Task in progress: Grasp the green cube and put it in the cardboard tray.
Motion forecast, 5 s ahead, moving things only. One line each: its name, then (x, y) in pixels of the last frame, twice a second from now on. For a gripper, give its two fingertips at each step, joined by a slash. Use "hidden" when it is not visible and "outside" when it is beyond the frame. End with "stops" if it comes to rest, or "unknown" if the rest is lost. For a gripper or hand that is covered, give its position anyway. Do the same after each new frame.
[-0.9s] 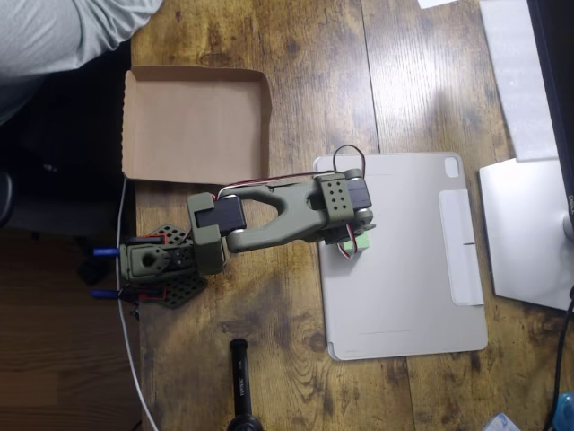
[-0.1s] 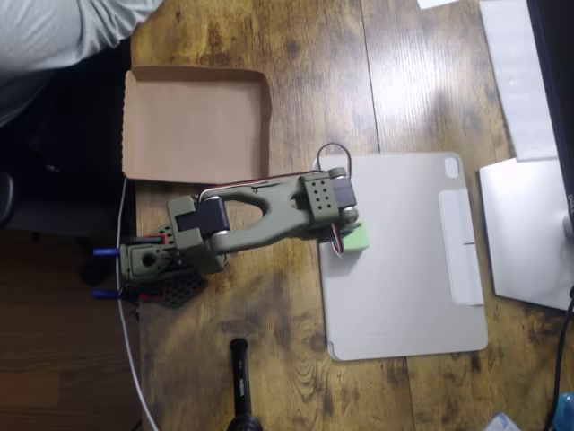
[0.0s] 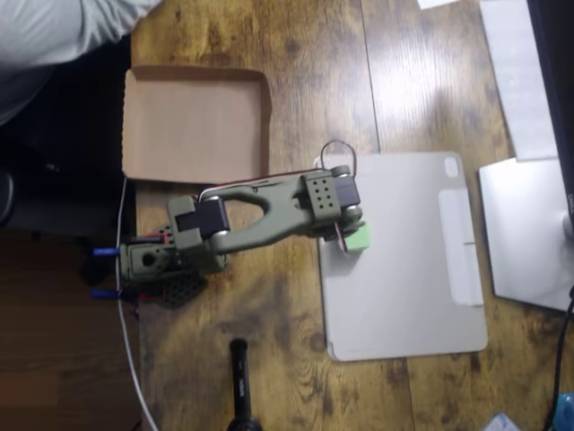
green cube: (356, 236) (352, 238) (350, 238) (349, 238) (348, 238) (347, 238) (346, 238) (340, 233) (318, 194) (294, 173) (270, 157)
gripper: (282, 239)/(289, 239) (332, 227)/(343, 226) (326, 241)/(349, 241) (316, 236)/(340, 235) (320, 237)/(337, 236) (320, 238)/(335, 237) (320, 238)/(333, 237) (317, 236)/(329, 235) (300, 203)/(312, 201) (243, 151)/(255, 145) (220, 149)/(231, 141)

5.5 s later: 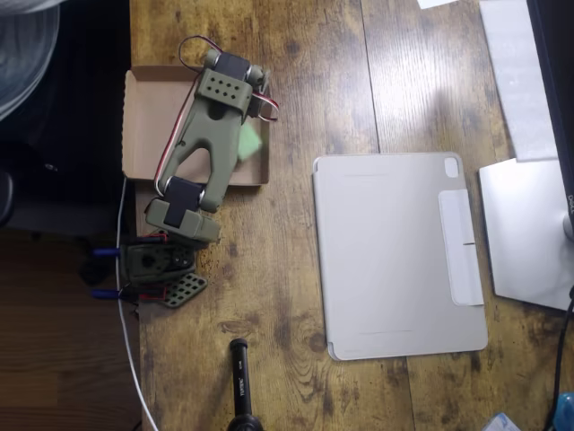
green cube: (246, 142) hidden (248, 115) stops
gripper: (224, 150)/(243, 139) (235, 158)/(254, 148) (293, 223)/(307, 221) (299, 249)/(306, 248) (288, 252)/(293, 252) (289, 253)/(294, 253) (288, 253)/(293, 253) (253, 249)/(257, 249) (251, 249)/(255, 249) stops

